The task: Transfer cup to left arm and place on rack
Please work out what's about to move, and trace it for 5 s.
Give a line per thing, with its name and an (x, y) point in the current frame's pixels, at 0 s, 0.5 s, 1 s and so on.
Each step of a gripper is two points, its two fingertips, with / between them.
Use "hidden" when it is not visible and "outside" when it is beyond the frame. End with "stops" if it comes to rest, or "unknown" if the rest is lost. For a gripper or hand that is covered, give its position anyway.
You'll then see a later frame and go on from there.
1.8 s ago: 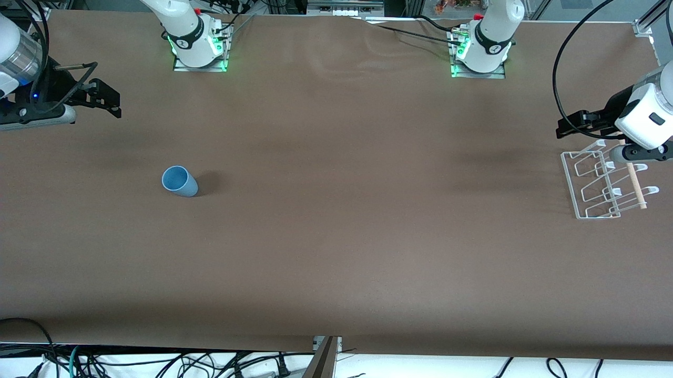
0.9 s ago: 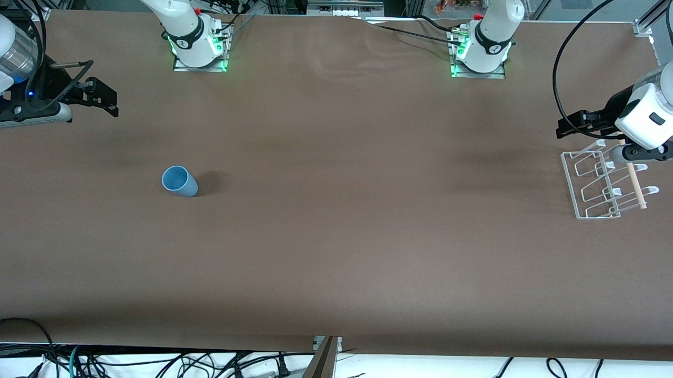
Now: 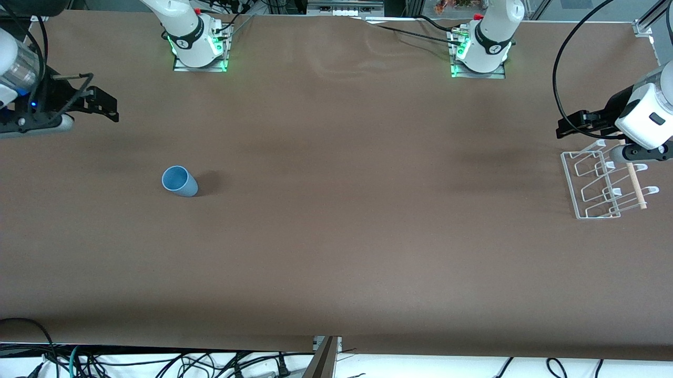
blue plastic cup: (180, 181) (180, 181) (180, 181) (180, 181) (180, 181) (180, 181) (183, 188) (237, 185) (312, 164) (369, 147) (390, 145)
robot's left gripper: (559, 134)/(599, 131) (559, 134)/(599, 131) (559, 134)/(599, 132) (559, 134)/(599, 132) (558, 134)/(598, 132) (558, 135)/(598, 132) (558, 135)/(598, 132) (558, 135)/(598, 132) (557, 135)/(597, 133) (532, 147)/(568, 155) (489, 139)/(517, 167)
robot's right gripper: (75, 123)/(116, 119) (101, 144)/(137, 140) (118, 158)/(150, 152) (127, 175)/(157, 170) (142, 182)/(170, 177) (164, 185)/(176, 182) (168, 190)/(169, 190) (218, 188)/(219, 188) (310, 151)/(311, 152) (358, 137)/(359, 138) (385, 137)/(386, 138)

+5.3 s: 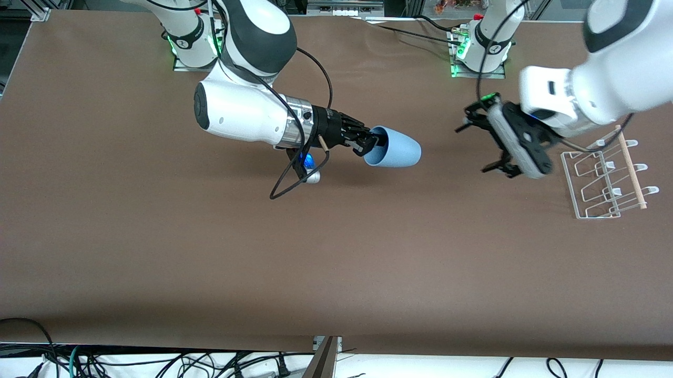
blue plastic cup: (392, 148) (392, 149) (392, 150) (391, 150) (390, 152) (410, 155) (482, 160) (554, 165) (589, 160) (614, 153) (635, 148)
robot's left gripper: (459, 131)/(483, 167) (419, 125)/(435, 166) (402, 133)/(411, 171) (387, 142)/(395, 177) (388, 151)/(394, 178) (394, 153)/(401, 180) (455, 156)/(465, 184) (565, 150)/(578, 177) (634, 134)/(650, 159) (649, 137)/(656, 163) (640, 135)/(643, 160)
robot's right gripper: (384, 140)/(385, 141) (384, 141)/(385, 142) (385, 142)/(385, 143) (383, 144)/(384, 145) (383, 143)/(384, 144) (371, 140)/(382, 153) (294, 136)/(314, 156) (174, 125)/(201, 136) (117, 134)/(148, 139) (104, 120)/(142, 120) (95, 106)/(137, 106)

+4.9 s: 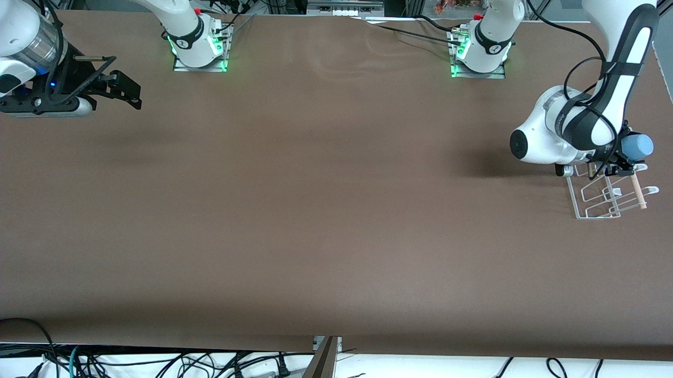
blue plastic cup: (634, 147) (641, 152) (641, 158) (628, 163) (609, 169) (595, 173) stops
robot's left gripper: (641, 137)/(644, 162) (648, 143)/(649, 167) (652, 150)/(651, 174) (648, 155)/(645, 179) (646, 159)/(643, 183) (647, 159)/(645, 190) (638, 147)/(658, 177) (599, 141)/(632, 165) (561, 136)/(602, 150) (559, 130)/(601, 138) (553, 129)/(594, 133)
robot's right gripper: (96, 106)/(138, 106) (92, 107)/(134, 106) (92, 111)/(134, 111) (94, 111)/(137, 111) (95, 111)/(137, 111) (96, 111)/(138, 110) (96, 111)/(139, 110) (97, 112)/(139, 111) (96, 114)/(139, 114) (96, 116)/(139, 115) (99, 121)/(142, 120)

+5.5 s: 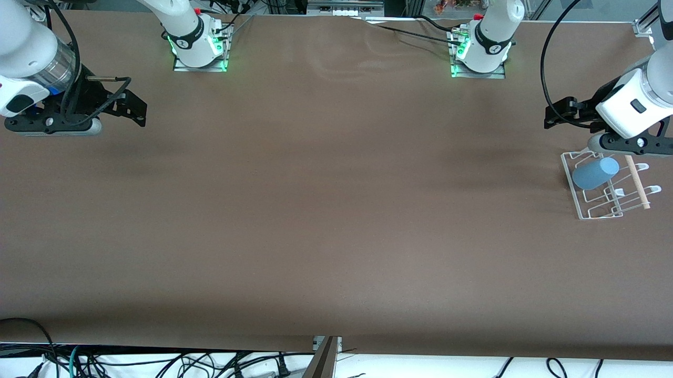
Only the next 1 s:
robot's left gripper: (547, 124)/(589, 128) (558, 119)/(601, 121) (562, 116)/(604, 117)

